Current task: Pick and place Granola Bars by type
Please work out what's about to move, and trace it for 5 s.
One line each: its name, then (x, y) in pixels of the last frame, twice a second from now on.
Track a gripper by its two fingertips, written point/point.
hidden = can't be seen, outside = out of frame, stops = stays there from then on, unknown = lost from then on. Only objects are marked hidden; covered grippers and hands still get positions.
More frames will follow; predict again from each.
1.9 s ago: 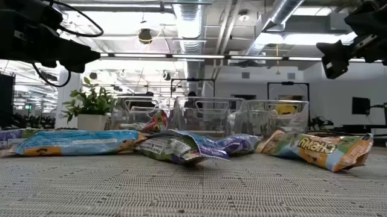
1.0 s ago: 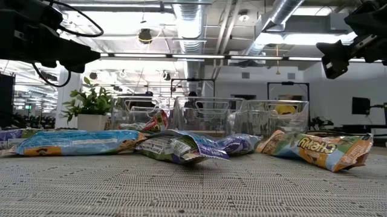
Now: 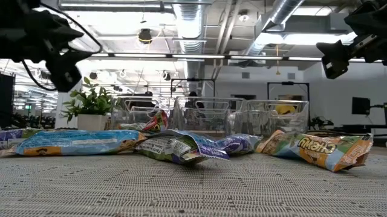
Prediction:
orange and blue granola bar: hidden hidden hidden hidden hidden hidden hidden hidden hidden (186, 27) (187, 40)
robot's left gripper: (90, 53)/(82, 36) (93, 64)/(91, 49) (105, 81)/(109, 74) (26, 89)/(24, 91) outside outside outside outside (121, 101)/(122, 99) (201, 14)/(202, 11) (198, 32)/(200, 29)

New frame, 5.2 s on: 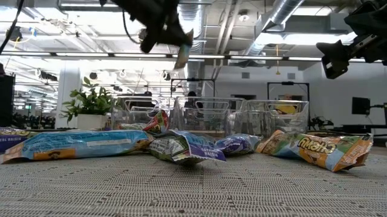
orange and blue granola bar: (184, 49) (162, 77) (191, 70) (202, 85) (208, 117) (204, 133) stops
red granola bar: (145, 125) (145, 125) (145, 125) (145, 125) (145, 125) (145, 125) (145, 125) (145, 125) (145, 125) (147, 130) (150, 132)
robot's left gripper: (189, 50)/(190, 48) (163, 77)/(164, 76) (200, 67)/(201, 66) (206, 79)/(208, 77) (204, 82)/(208, 78) (209, 68)/(213, 63) (202, 44)/(197, 37) (156, 61)/(142, 60) (147, 105)/(132, 107) (153, 142)/(139, 147) (150, 144)/(148, 145)

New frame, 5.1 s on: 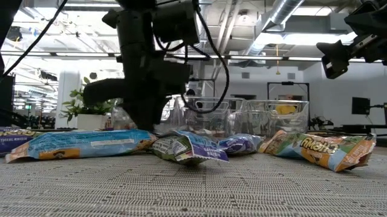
red granola bar: (151, 132) (188, 133) (188, 133) (188, 133) (188, 134) (201, 122) (214, 98) (196, 84) (178, 70) (155, 74) (152, 98)
robot's left gripper: (154, 140)/(152, 141) (221, 74)/(220, 74) (195, 95)/(194, 95) (193, 128)/(190, 130) (191, 139)/(188, 142) (191, 139)/(190, 140) (258, 54)/(258, 54) (250, 27)/(251, 27) (186, 67)/(186, 67) (156, 73)/(156, 73) (155, 104)/(155, 104)

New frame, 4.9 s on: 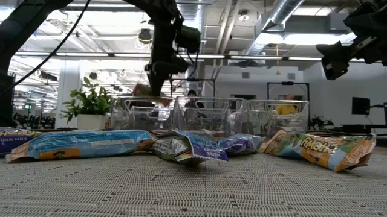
red granola bar: (153, 95) (147, 112) (149, 133) stops
purple Chewy granola bar: (34, 140) (34, 140) (34, 140) (34, 140) (34, 140) (34, 140) (34, 140) (36, 140) (38, 140) (44, 140) (51, 123)
robot's left gripper: (154, 98)/(154, 98) (148, 112)/(149, 113) (153, 104)/(155, 105) (168, 51)/(170, 48) outside outside (68, 79)/(68, 67) (45, 127)/(37, 123) (56, 143)/(47, 142) (61, 143)/(57, 143) (65, 133)/(65, 133)

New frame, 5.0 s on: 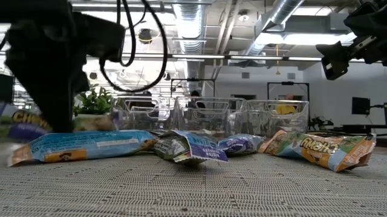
purple Chewy granola bar: (51, 123) (134, 23) hidden (204, 26) (221, 45) (235, 71) (249, 101) (262, 131) stops
robot's left gripper: (65, 133)/(65, 133) (150, 21)/(151, 20) outside (210, 27)/(211, 26) (219, 48)/(219, 47) (258, 59)/(259, 59) (260, 86)/(261, 85) (260, 92)/(264, 90) (262, 79)/(265, 76) (248, 73)/(249, 71) (236, 64)/(236, 61)

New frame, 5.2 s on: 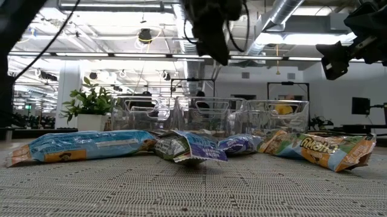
purple and blue granola bar: (240, 145) (240, 145) (240, 145) (240, 145) (240, 145) (240, 145) (240, 145) (240, 145) (250, 136) (260, 101) (270, 40)
robot's left gripper: (226, 64)/(227, 60) (197, 68)/(200, 61) (202, 59)/(210, 52) (202, 57)/(211, 49) (221, 85)/(232, 77) (236, 116)/(254, 108) (230, 128)/(250, 121) (234, 152)/(254, 148) (238, 152)/(245, 151) (276, 100)/(283, 96) (271, 36)/(275, 32)

